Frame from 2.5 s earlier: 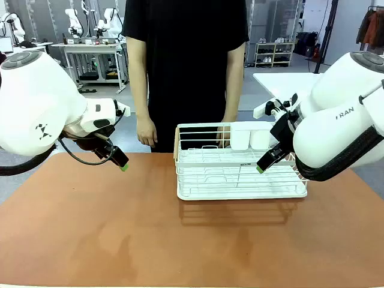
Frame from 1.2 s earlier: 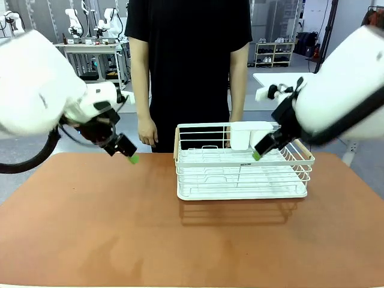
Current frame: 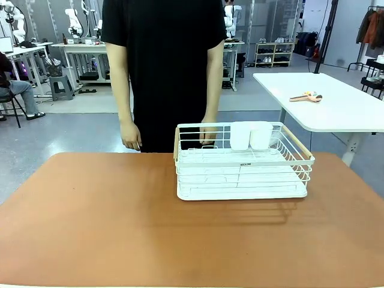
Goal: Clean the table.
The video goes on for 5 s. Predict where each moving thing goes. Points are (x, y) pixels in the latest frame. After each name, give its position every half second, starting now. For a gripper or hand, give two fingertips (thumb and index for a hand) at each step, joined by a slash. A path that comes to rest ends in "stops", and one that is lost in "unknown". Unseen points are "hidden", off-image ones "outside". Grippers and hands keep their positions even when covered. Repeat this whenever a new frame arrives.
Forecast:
pink lint roller: (307, 97) (307, 97) (307, 97) (307, 97) (307, 97) (260, 94) (214, 91) (175, 87) (170, 78) (112, 97) (106, 100)
hand on the left: (141, 145)/(139, 150) (148, 147)/(145, 152) (165, 146)/(162, 150) (196, 140)/(192, 144) (227, 133)/(223, 139) (209, 109)/(208, 115) (191, 84)/(192, 91) (173, 68)/(175, 76) (166, 75)/(165, 79) (110, 90)/(97, 97) (104, 93)/(90, 100)
hand on the right: (200, 141)/(203, 146) (211, 133)/(214, 139) (229, 123)/(234, 129) (259, 110)/(267, 114) (290, 96)/(301, 98) (253, 91)/(259, 94) (216, 85)/(218, 90) (181, 74)/(180, 80) (193, 71)/(192, 78) (225, 124)/(224, 131) (235, 129)/(236, 137)

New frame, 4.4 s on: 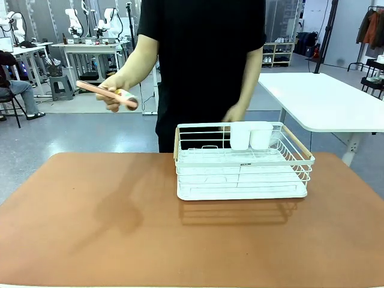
pink lint roller: (113, 97) (107, 99) (101, 102) (94, 107) (87, 106) (82, 108) (81, 108) (80, 108) stops
hand on the left: (112, 90)/(98, 97) (105, 92)/(92, 100) (99, 95)/(85, 103) (91, 101)/(77, 109) (85, 99)/(70, 108) (81, 100)/(66, 109) (81, 101)/(66, 110) (79, 101)/(65, 110) (78, 101)/(64, 110) (82, 106)/(69, 115) (105, 131)/(100, 138)
hand on the right: (223, 123)/(222, 130) (233, 128)/(234, 136) (243, 133)/(246, 141) (226, 142)/(225, 148) (226, 140)/(226, 147) (225, 139)/(226, 147) (226, 140)/(227, 147) (226, 140)/(227, 147) (226, 140)/(226, 147) (227, 140)/(227, 147) (231, 140)/(233, 147)
robot's left gripper: outside outside outside outside (35, 79)/(34, 114) (51, 88)/(46, 121) (58, 88)/(53, 119) (63, 95)/(60, 112) (63, 104)/(62, 105) (61, 101)/(60, 108) (62, 102)/(61, 108)

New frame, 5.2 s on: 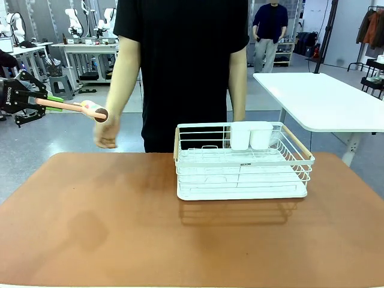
pink lint roller: (78, 109) (78, 109) (78, 109) (78, 109) (79, 112) (86, 128) (111, 149) (139, 156) (152, 156) (179, 157) (190, 159)
white wire dish rack: (242, 161) (242, 161) (242, 159) (235, 142) (212, 116) (187, 107) (166, 106) (158, 100) (169, 98) (182, 100) (183, 102)
hand on the left: (114, 141)/(112, 147) (164, 147)/(164, 156) (184, 146)/(175, 162) (176, 128)/(166, 145) (156, 107)/(148, 121) (146, 104)/(136, 113) (131, 102)/(122, 111) (125, 98)/(117, 107) (135, 96)/(127, 105) (148, 97)/(140, 107) (149, 99)/(141, 108)
hand on the right: (233, 140)/(235, 147) (266, 141)/(273, 148) (279, 141)/(288, 150) (274, 129)/(283, 138) (259, 111)/(268, 120) (234, 106)/(243, 115) (213, 105)/(221, 114) (201, 100)/(209, 109) (210, 98)/(218, 107) (222, 99)/(230, 108) (223, 99)/(232, 108)
robot's left gripper: (62, 102)/(61, 108) (62, 102)/(61, 108) (62, 102)/(61, 108) (62, 102)/(61, 108) (62, 102)/(61, 109) (68, 118)/(64, 123) (103, 137)/(98, 140) (135, 143)/(130, 146) (134, 143)/(130, 146) (168, 141)/(163, 144) (188, 146)/(183, 149)

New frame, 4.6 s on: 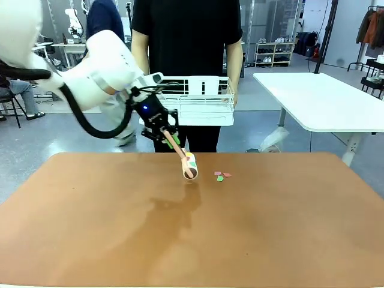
pink lint roller: (184, 158) (192, 160) (198, 162) (202, 166) (214, 168) (242, 168) (251, 166) (253, 149) (219, 130) (147, 145) (83, 166)
white wire dish rack: (185, 101) (183, 103) (182, 104) (181, 105) (181, 106) (179, 108) (179, 108) (179, 109) (179, 109) (181, 110) (185, 110)
pink paper scrap: (217, 173) (217, 173) (217, 173) (217, 173) hidden (246, 169) hidden hidden hidden hidden (97, 172)
green paper scrap: (220, 178) (220, 178) (220, 178) (220, 178) hidden (251, 175) hidden hidden hidden hidden hidden
red paper scrap: (227, 175) (227, 175) (227, 175) (227, 175) (227, 175) hidden hidden hidden hidden hidden (100, 163)
hand on the left: (151, 98)/(143, 107) (149, 100)/(141, 109) (147, 101)/(139, 110) (146, 102)/(138, 110) (145, 103)/(136, 111) (143, 103)/(135, 112) (143, 104)/(134, 112) (143, 104)/(134, 112) (144, 105)/(135, 113) (146, 106)/(138, 114) (149, 105)/(140, 114)
robot's left gripper: (176, 143)/(171, 146) (188, 147)/(183, 149) (193, 149)/(188, 151) (198, 153)/(193, 155) (208, 155)/(203, 157) (236, 156)/(231, 159) (246, 156)/(241, 159) (254, 129)/(248, 131) (232, 118)/(225, 119) (136, 113)/(130, 113) (77, 151)/(70, 151)

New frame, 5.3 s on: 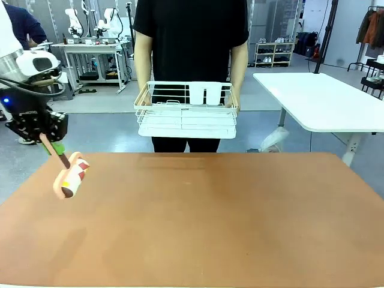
pink lint roller: (68, 170) (67, 170) (67, 170) (67, 170) (67, 170) (67, 170) (67, 170) (67, 170) (72, 161) (79, 150) (90, 141)
white wire dish rack: (187, 110) (193, 110) (194, 113) (189, 126) (185, 154) (185, 165) stops
hand on the left: (151, 105)/(142, 114) (157, 105)/(148, 114) (158, 105)/(148, 114) (146, 118)/(138, 127) (136, 139)/(125, 151) (131, 151)/(119, 164) (127, 145)/(121, 149) (149, 141)/(148, 147) (143, 141)/(141, 147) (129, 142)/(127, 148) (131, 142)/(128, 148)
hand on the right: (228, 106)/(236, 114) (234, 107)/(242, 115) (236, 110)/(245, 118) (234, 120)/(243, 129) (236, 139)/(246, 150) (243, 152)/(255, 162) (246, 145)/(254, 149) (244, 143)/(250, 149) (225, 142)/(229, 149) (201, 141)/(204, 148) (198, 140)/(199, 147)
robot's left gripper: (62, 152)/(55, 152) (59, 152)/(52, 152) (60, 152)/(52, 153) (60, 152)/(52, 153) (60, 152)/(52, 153) (60, 152)/(52, 153) (60, 152)/(52, 153) (60, 152)/(52, 153) (60, 152)/(52, 153) (64, 141)/(57, 144) (85, 125)/(80, 129)

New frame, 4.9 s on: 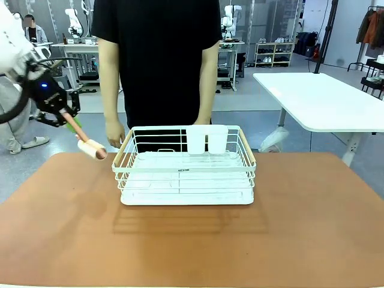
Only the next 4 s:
pink lint roller: (87, 141) (96, 145) (92, 157) (91, 159) (89, 162) (87, 165) (85, 168) (86, 175) (86, 175)
hand on the left: (124, 142)/(121, 148) (154, 142)/(151, 148) stops
hand on the right: (190, 140)/(191, 147) (222, 141)/(224, 147) (225, 141)/(226, 147) (222, 141)/(224, 147) (220, 140)/(222, 147) stops
robot's left gripper: (79, 127)/(74, 131) (88, 135)/(85, 140) (85, 148)/(82, 152) (83, 149)/(81, 154) (83, 143)/(76, 159) (83, 139)/(75, 160) (77, 147)/(66, 166) (76, 145)/(65, 163) (76, 146)/(65, 163)

